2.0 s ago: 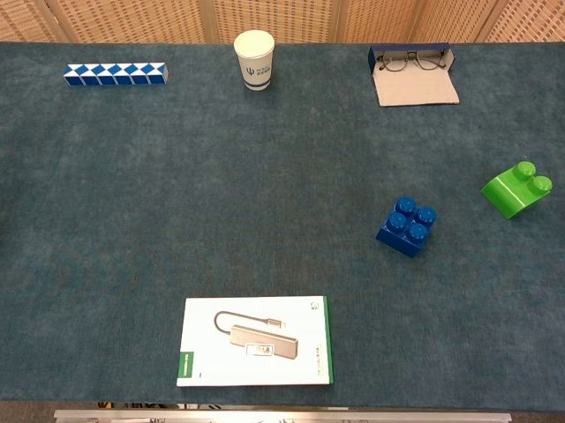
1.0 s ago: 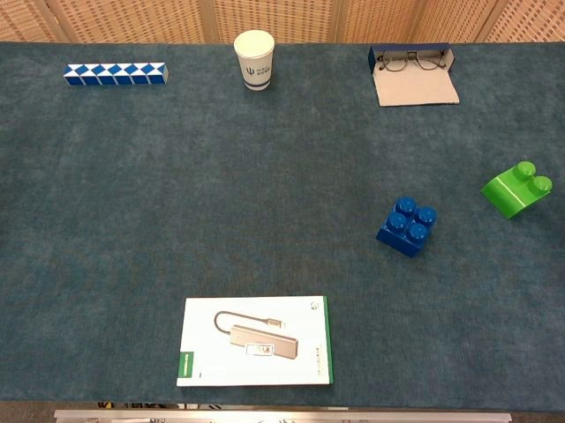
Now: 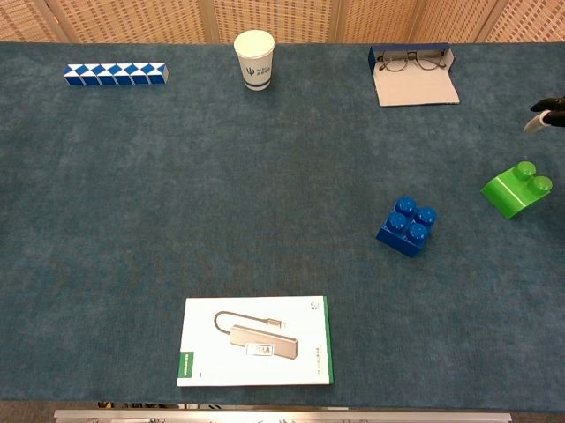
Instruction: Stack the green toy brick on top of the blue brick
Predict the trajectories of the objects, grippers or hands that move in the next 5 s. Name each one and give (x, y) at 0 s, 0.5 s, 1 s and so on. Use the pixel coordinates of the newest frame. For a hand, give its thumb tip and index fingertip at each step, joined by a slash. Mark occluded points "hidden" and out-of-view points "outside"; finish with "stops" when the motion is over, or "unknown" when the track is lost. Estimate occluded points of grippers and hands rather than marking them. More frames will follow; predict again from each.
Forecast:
green toy brick: (516, 189) (516, 189) (516, 189) (516, 189) (517, 190) (518, 192) (508, 185) (476, 168) (437, 165) (420, 177) (418, 194)
five-fingered robot hand: (563, 189)/(524, 131) (561, 205)/(514, 148) (553, 211)/(506, 155) (545, 211)/(501, 162) (539, 210)/(502, 170) (536, 209)/(504, 174) (527, 202)/(495, 166) (497, 184)/(460, 148) (459, 178)/(418, 146) (444, 188)/(399, 160) (443, 203)/(395, 177)

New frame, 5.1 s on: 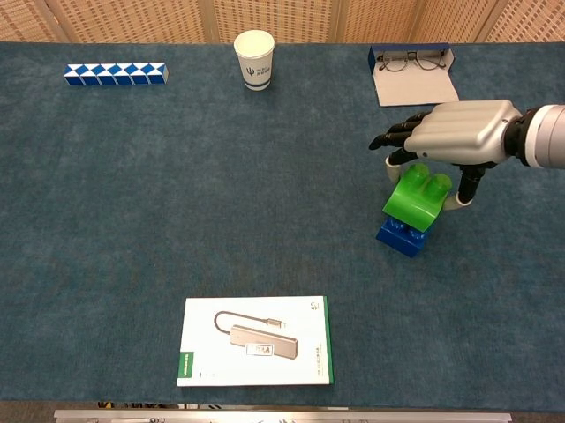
green toy brick: (418, 197) (421, 204) (420, 207) (419, 207) (419, 210) (421, 216) (423, 220) (426, 223) (431, 224) stops
blue toy brick: (406, 227) (406, 227) (406, 227) (406, 227) (407, 228) (410, 231) (413, 233) (417, 235) (420, 237) stops
five-fingered robot hand: (442, 206)/(394, 181) (447, 211)/(399, 189) (445, 215)/(396, 192) (444, 214)/(394, 194) (444, 217)/(394, 197) (447, 221)/(397, 201) (448, 226)/(399, 206) (452, 230)/(403, 211) (462, 234)/(382, 198) (471, 228)/(385, 180) (502, 198)/(440, 138)

